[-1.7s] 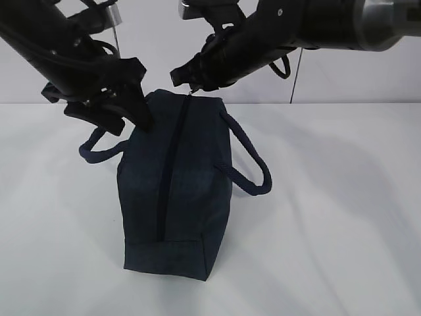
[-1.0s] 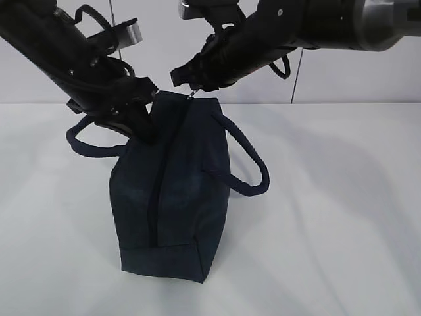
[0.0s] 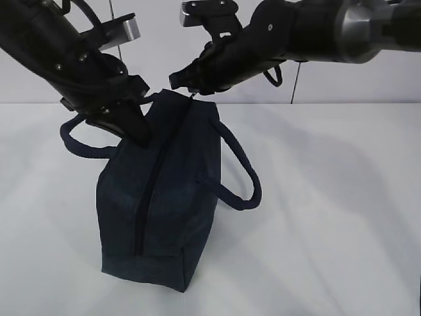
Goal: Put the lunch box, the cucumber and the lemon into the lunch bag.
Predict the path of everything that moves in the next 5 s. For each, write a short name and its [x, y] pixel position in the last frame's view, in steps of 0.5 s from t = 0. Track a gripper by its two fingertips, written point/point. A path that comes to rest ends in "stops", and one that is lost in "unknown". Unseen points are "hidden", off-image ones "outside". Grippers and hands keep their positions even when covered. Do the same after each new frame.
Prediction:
dark blue lunch bag: [160, 190] [158, 193] [156, 196] [155, 198] [154, 201] [153, 204] [152, 207] [152, 207] [151, 207] [150, 206] [147, 206]
robot's left gripper: [154, 149]/[154, 149] [153, 149]/[154, 149] [153, 151]/[153, 151] [152, 155]/[152, 155] [152, 154]/[152, 154] [152, 156]/[152, 156] [152, 156]/[152, 156] [152, 157]/[152, 157] [152, 158]/[152, 158] [151, 158]/[152, 158] [137, 159]/[154, 160]
robot's right gripper: [195, 88]/[196, 88] [206, 96]/[206, 96] [206, 110]/[206, 110] [201, 101]/[201, 101] [202, 118]/[202, 118] [203, 131]/[203, 131] [203, 133]/[203, 133] [202, 125]/[205, 125] [193, 106]/[213, 106] [201, 86]/[224, 82] [216, 95]/[239, 88]

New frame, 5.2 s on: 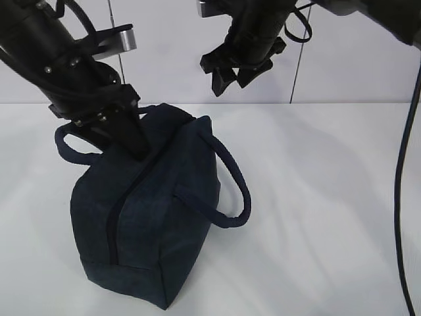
robot's left gripper: [132, 160]/[151, 161] [125, 143]/[145, 143] [101, 116]/[122, 117] [39, 62]/[62, 65] outside outside stops
robot's right gripper: [220, 91]/[241, 84] [228, 50]/[247, 45] [264, 48]/[286, 41] [310, 54]/[335, 47] [398, 86]/outside outside/[370, 18] outside stops

